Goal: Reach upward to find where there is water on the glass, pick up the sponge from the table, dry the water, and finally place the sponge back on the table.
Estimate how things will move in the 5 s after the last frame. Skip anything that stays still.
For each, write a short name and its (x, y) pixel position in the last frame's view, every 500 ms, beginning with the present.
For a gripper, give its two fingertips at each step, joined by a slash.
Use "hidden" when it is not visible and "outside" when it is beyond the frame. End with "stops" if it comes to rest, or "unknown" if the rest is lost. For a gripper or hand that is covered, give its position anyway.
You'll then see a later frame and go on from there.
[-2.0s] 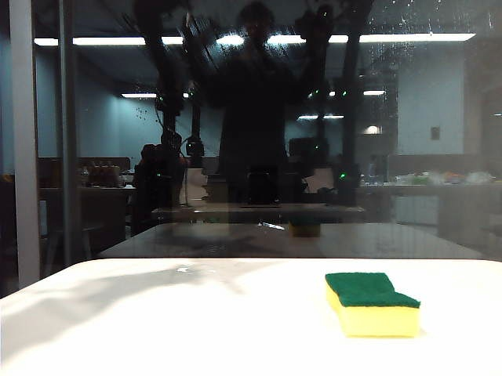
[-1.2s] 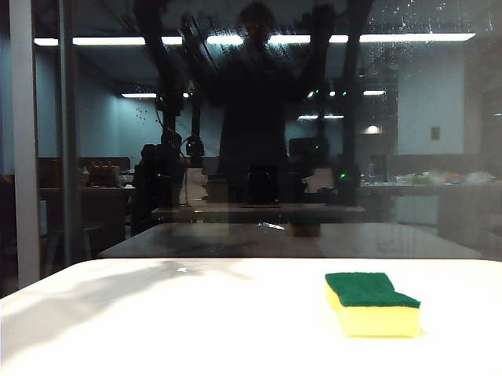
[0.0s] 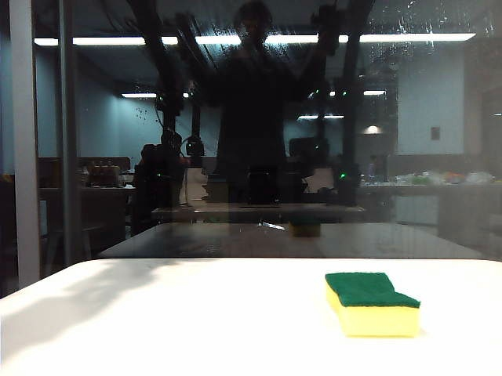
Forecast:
green and yellow sponge: (373, 305) (373, 305) (373, 305) (373, 305) (373, 305) (373, 305) (373, 305) (373, 305) (372, 305) (369, 304) (359, 223)
robot's right gripper: outside outside outside outside outside (458, 124)/outside (377, 223)/(441, 256) (355, 282)/(420, 314) (345, 291)/(385, 311) (363, 300)/(366, 301) (353, 219)/(357, 220)

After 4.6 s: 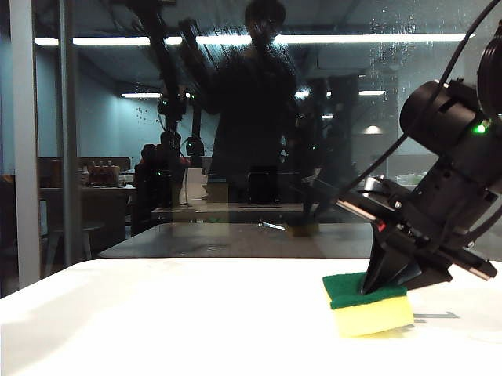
green and yellow sponge: (368, 304) (357, 197) hidden hidden hidden hidden hidden hidden hidden hidden hidden
robot's right gripper: (363, 298)/(367, 300) (350, 184)/(353, 186) (353, 3)/(356, 5) outside outside outside outside outside outside outside outside

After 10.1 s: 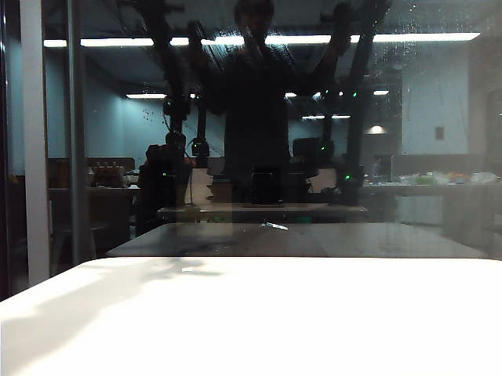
green and yellow sponge: hidden hidden hidden hidden hidden (499, 117) (430, 193) (373, 277) (368, 295) (366, 305) (366, 308)
robot's right gripper: outside outside outside outside outside outside (415, 184)/(418, 185) (365, 264)/(368, 265) (357, 277)/(367, 282) (344, 247)/(385, 267) (414, 229)/(419, 230)

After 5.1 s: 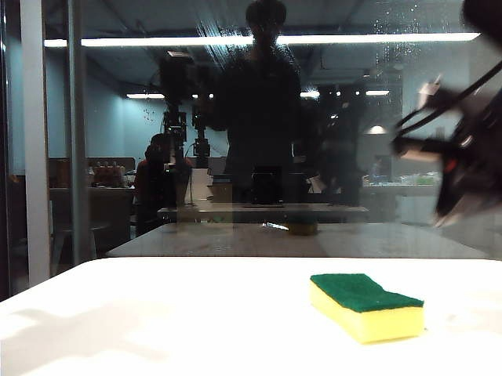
robot's right gripper: (435, 218)/(437, 218) (478, 98)/(480, 98) outside outside outside outside outside outside outside outside outside

